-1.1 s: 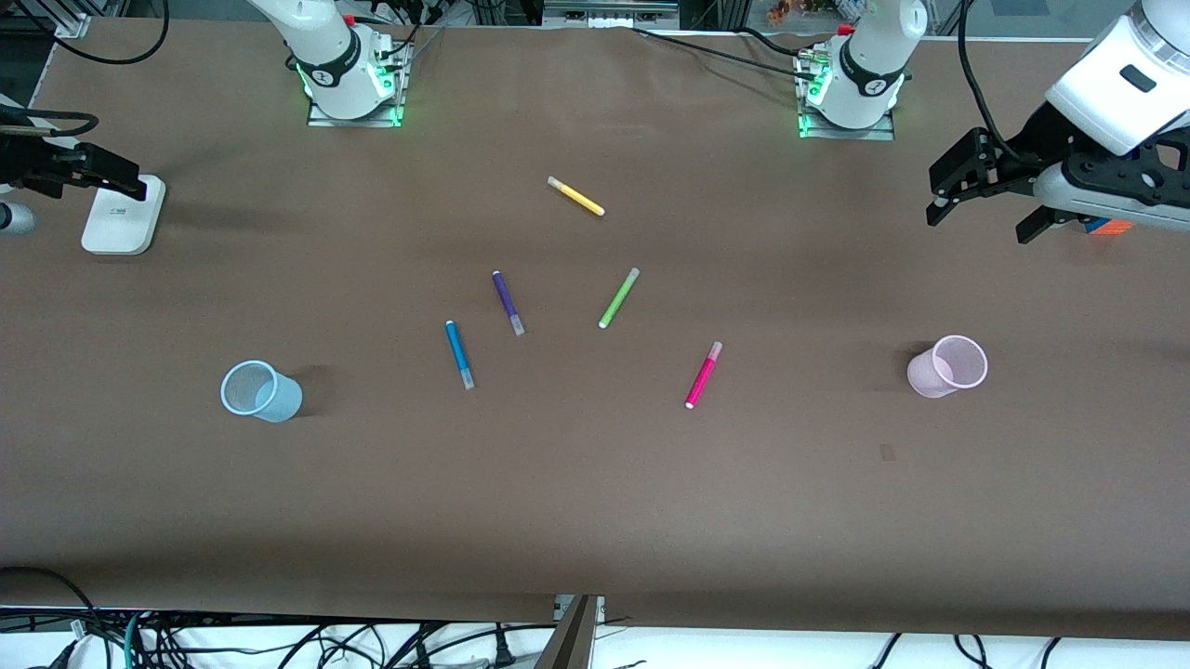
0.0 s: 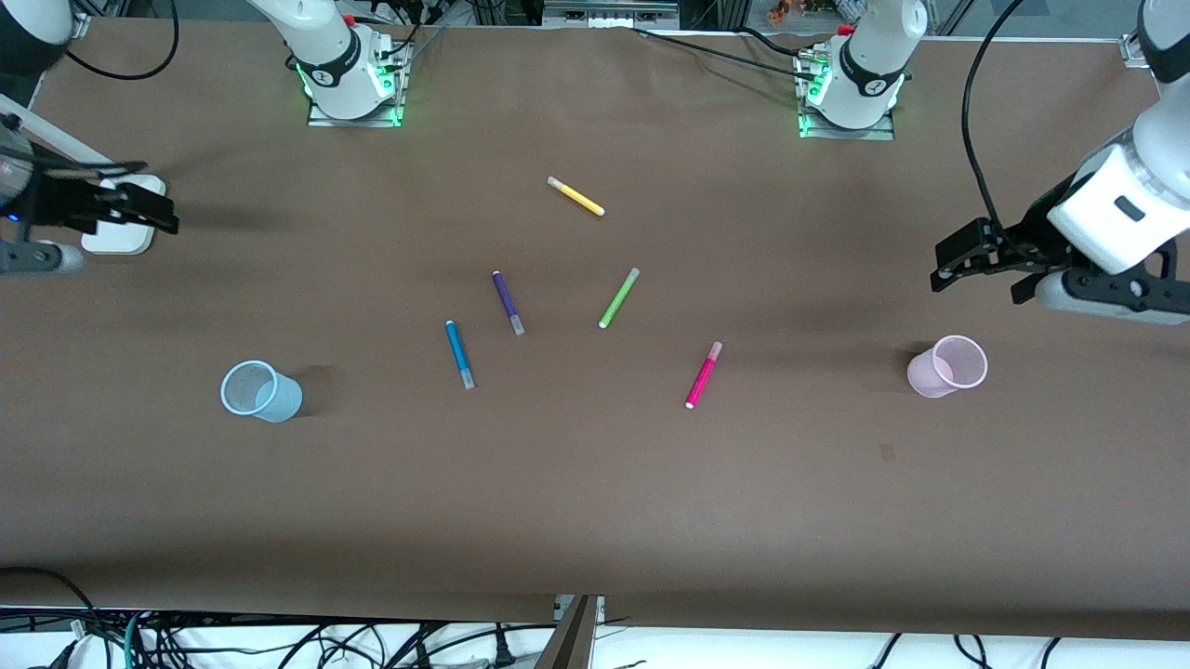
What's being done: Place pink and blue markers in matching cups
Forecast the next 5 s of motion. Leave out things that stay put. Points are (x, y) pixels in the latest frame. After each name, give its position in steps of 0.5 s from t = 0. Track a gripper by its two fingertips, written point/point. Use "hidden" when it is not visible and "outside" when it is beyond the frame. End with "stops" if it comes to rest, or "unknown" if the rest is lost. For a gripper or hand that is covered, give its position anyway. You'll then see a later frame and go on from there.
blue marker: (459, 353) (459, 353) (459, 353) (459, 353) (459, 353) (459, 353) (459, 353) hidden hidden (331, 381) (277, 376)
robot's left gripper: (936, 282)/(1010, 293) (939, 280)/(1018, 290) (933, 270)/(1013, 281) (935, 257)/(1015, 268) (937, 251)/(1013, 261) (933, 252)/(1008, 262) (903, 284)/(976, 294) (841, 356)/(906, 367) (742, 371)/(798, 387) (702, 354)/(751, 371) (685, 332)/(730, 351)
robot's right gripper: (95, 226)/(170, 226) (211, 290)/(278, 280) (295, 341)/(354, 328) (372, 356)/(425, 337) (415, 363)/(463, 345) (432, 371)/(478, 352) (447, 373)/(480, 358) (459, 370)/(467, 367) (400, 384)/(409, 379) (340, 392)/(348, 385) (291, 386)/(296, 377)

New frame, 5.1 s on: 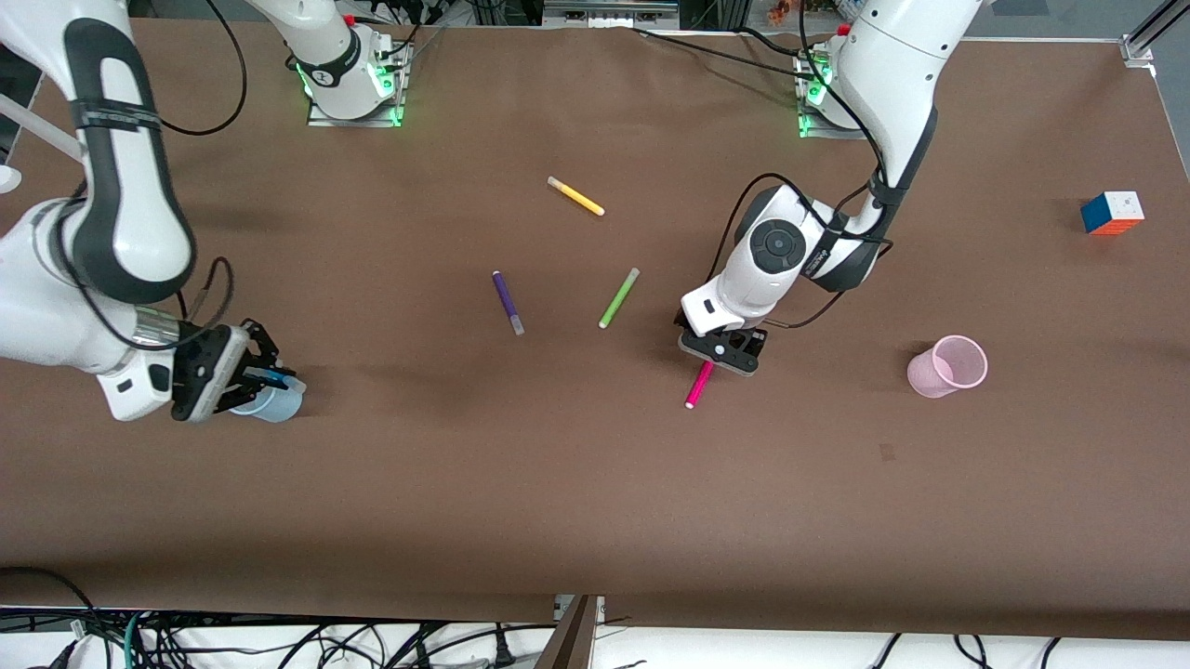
pink marker: (703, 375) (703, 375) (712, 383) (812, 353) hidden hidden hidden hidden (950, 364) stops
robot's left gripper: (686, 333)/(731, 352) (692, 347)/(725, 361) (714, 359)/(723, 362) (821, 312)/(831, 317) (1002, 316)/(1012, 324) (1034, 319)/(1043, 328) (1006, 321)/(1015, 329) (991, 317)/(1026, 350) (942, 306)/(1012, 338) (999, 278)/(1078, 300) (981, 275)/(1058, 292)
robot's right gripper: (285, 385)/(290, 376) (264, 384)/(268, 373) (268, 393)/(271, 383) (258, 391)/(261, 381) (260, 398)/(263, 389) (260, 407)/(266, 390) (221, 433)/(241, 377) (187, 425)/(210, 370) (151, 375)/(196, 333) (131, 285)/(194, 265) (120, 205)/(188, 203)

